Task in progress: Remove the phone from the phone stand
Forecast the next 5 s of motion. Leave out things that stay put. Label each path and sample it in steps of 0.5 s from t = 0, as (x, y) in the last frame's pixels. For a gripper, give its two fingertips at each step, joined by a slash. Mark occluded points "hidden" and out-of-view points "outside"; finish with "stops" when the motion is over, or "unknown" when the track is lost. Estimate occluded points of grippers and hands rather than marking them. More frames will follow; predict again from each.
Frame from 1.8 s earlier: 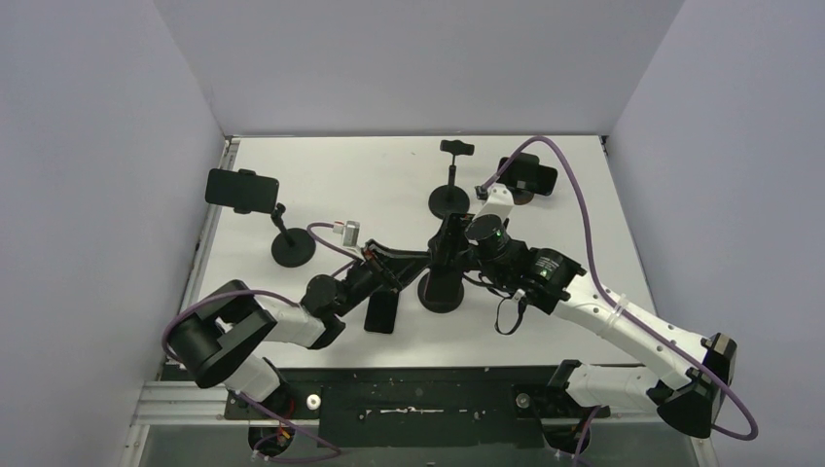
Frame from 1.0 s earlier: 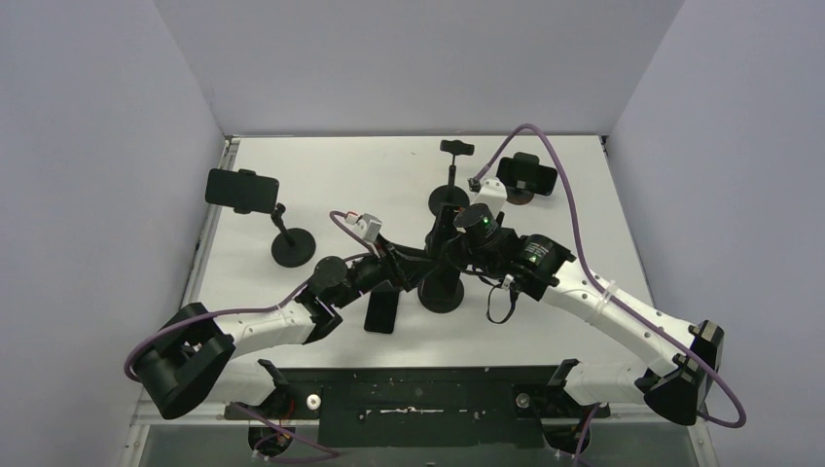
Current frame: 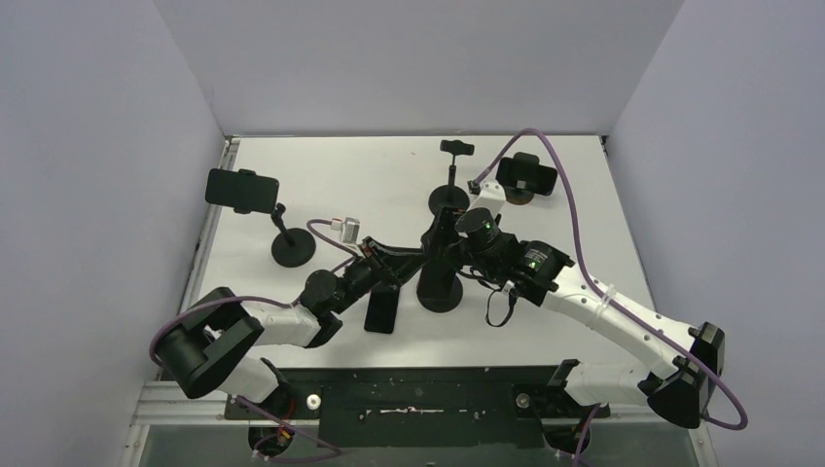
black phone with pink edge: (441, 244) (444, 247) (443, 252) (436, 258) (437, 261) (438, 263) (440, 264) (443, 266) (446, 268) (445, 267) (446, 260)
robot's left gripper: (426, 250)/(428, 252) (427, 251)/(428, 252) (430, 251)/(431, 252) (426, 241)/(428, 241) (423, 244)/(424, 244) (423, 249)/(424, 249) (418, 245)/(430, 253) (427, 222)/(436, 231) (445, 236)/(445, 238) (443, 237)/(444, 238) (435, 234)/(437, 234)
robot's right gripper: (427, 239)/(458, 242) (429, 240)/(459, 243) (432, 241)/(461, 244) (438, 243)/(457, 244) (439, 245)/(454, 246) (443, 254)/(470, 252) (449, 259)/(464, 257) (452, 261)/(463, 259) (455, 261)/(465, 259) (457, 261)/(466, 259) (458, 248)/(467, 246)

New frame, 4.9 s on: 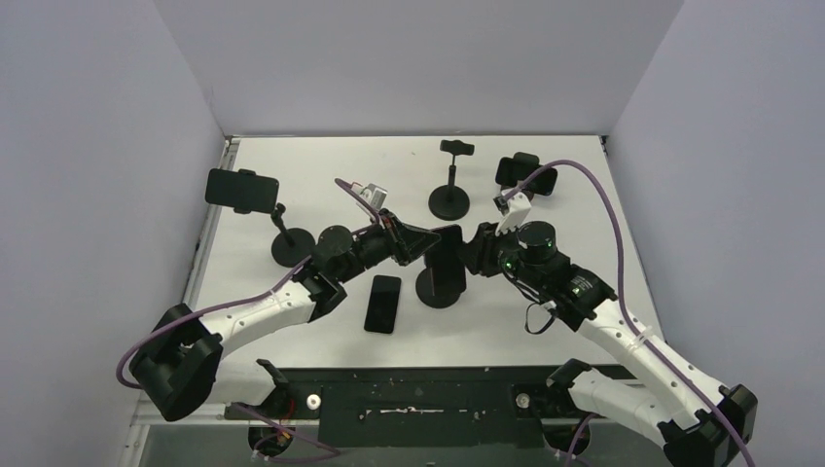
robot's right gripper: (458, 251)/(467, 248) (449, 270)/(484, 256) (438, 284)/(474, 267) (431, 279)/(467, 262) (430, 278)/(467, 262) (429, 272)/(467, 255) (432, 272)/(469, 252) (432, 274)/(468, 255) (431, 273)/(468, 254) (429, 272)/(465, 253) (431, 269)/(457, 255)

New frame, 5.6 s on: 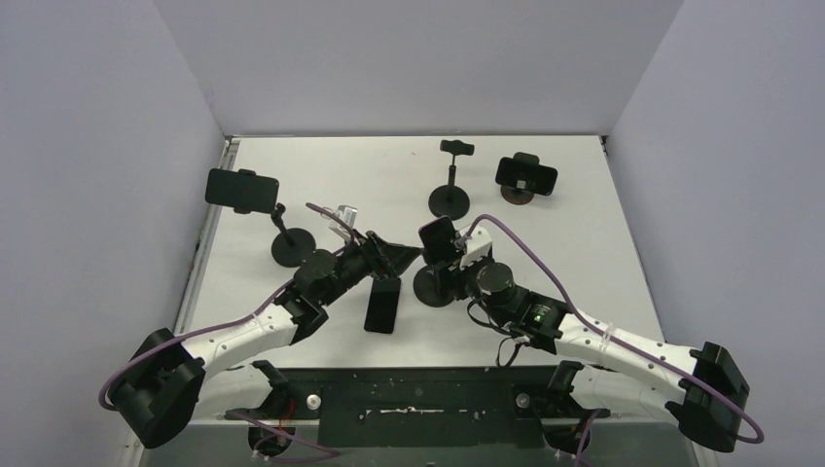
robot's left gripper: (406, 247)/(420, 249) (414, 259)/(428, 262) (419, 245)/(431, 250) (427, 247)/(433, 250) (428, 249)/(432, 251) (431, 250)/(433, 252) (431, 251)/(433, 254) (431, 251)/(433, 253) (421, 249)/(427, 254) (429, 243)/(442, 253) (434, 244)/(437, 247)

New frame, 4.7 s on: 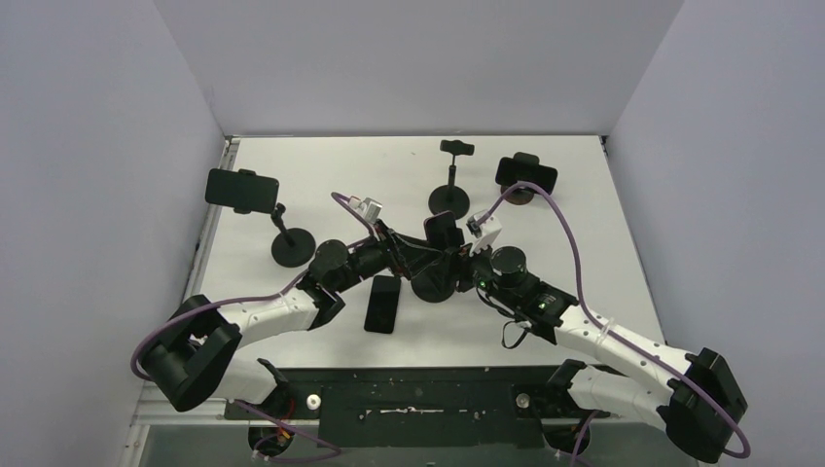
robot's left gripper: (430, 244)/(442, 252) (433, 245)/(437, 247) (428, 246)/(430, 248) (427, 243)/(429, 244) (426, 241)/(430, 242) (427, 241)/(430, 242) (426, 240)/(430, 241) (424, 246)/(426, 247) (426, 246)/(427, 246) (419, 245)/(420, 245) (415, 240)/(422, 241)

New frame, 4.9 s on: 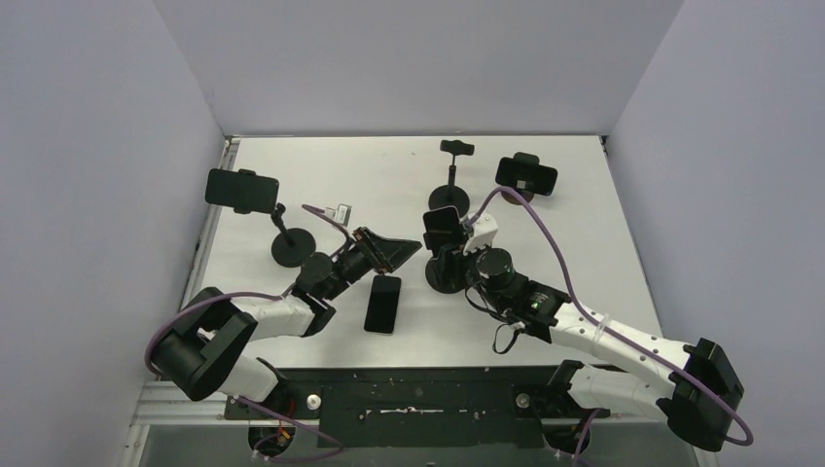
black phone with pink edge: (443, 237) (446, 237) (443, 243) (437, 251) (443, 251) (451, 252) (454, 253) (452, 252) (450, 252) stops
robot's left gripper: (414, 241)/(420, 242) (428, 234)/(435, 236) (429, 241)/(430, 242) (422, 245)/(424, 245) (404, 235)/(405, 235) (410, 229)/(424, 235) (441, 223)/(447, 229) (451, 230)/(452, 231) (449, 231)/(450, 232) (442, 226)/(444, 227) (440, 225)/(442, 225)
robot's right gripper: (433, 260)/(457, 252) (433, 262)/(455, 253) (441, 263)/(444, 262) (435, 266)/(439, 264) (445, 260)/(448, 259) (442, 266)/(445, 264) (442, 269)/(444, 267) (439, 275)/(440, 273) (439, 266)/(464, 252) (431, 279)/(468, 261) (432, 269)/(469, 252)

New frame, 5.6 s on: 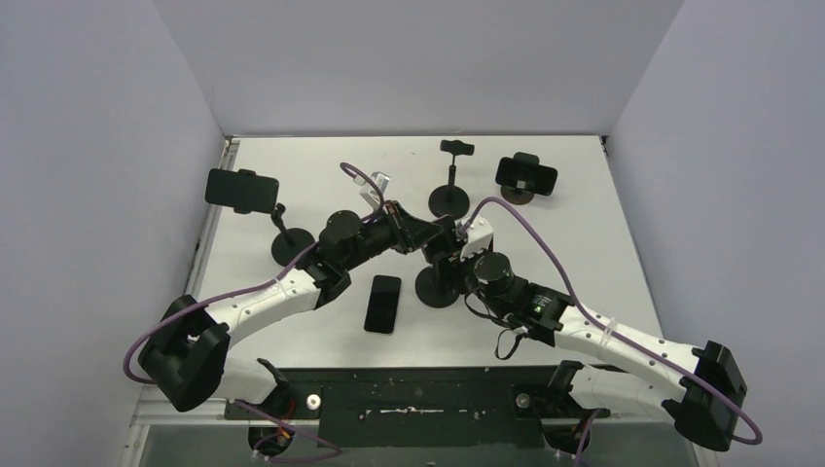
black phone with pink edge: (443, 249) (443, 250) (443, 250) (443, 249) (443, 251) (444, 254) (445, 261) (446, 268) (450, 276) (452, 284) (454, 289)
black round-base phone stand: (440, 268) (438, 268) (438, 268) (438, 268) (437, 268) (436, 267) (435, 263) (435, 259) (432, 244) (423, 223) (418, 210)
robot's left gripper: (439, 226)/(440, 227) (414, 243)/(427, 246) (425, 247)/(435, 253) (430, 249)/(433, 251) (428, 248)/(431, 250) (427, 248)/(429, 250) (422, 245)/(424, 246) (428, 236)/(430, 237) (432, 208)/(435, 208) (418, 183)/(422, 183) (399, 182)/(420, 182)
robot's right gripper: (431, 267)/(460, 253) (430, 270)/(459, 256) (429, 270)/(458, 256) (430, 268)/(458, 255) (427, 269)/(453, 256) (427, 271)/(450, 259) (425, 277)/(446, 264) (423, 287)/(441, 270) (442, 306)/(465, 291) (441, 313)/(466, 302) (440, 314)/(467, 305)

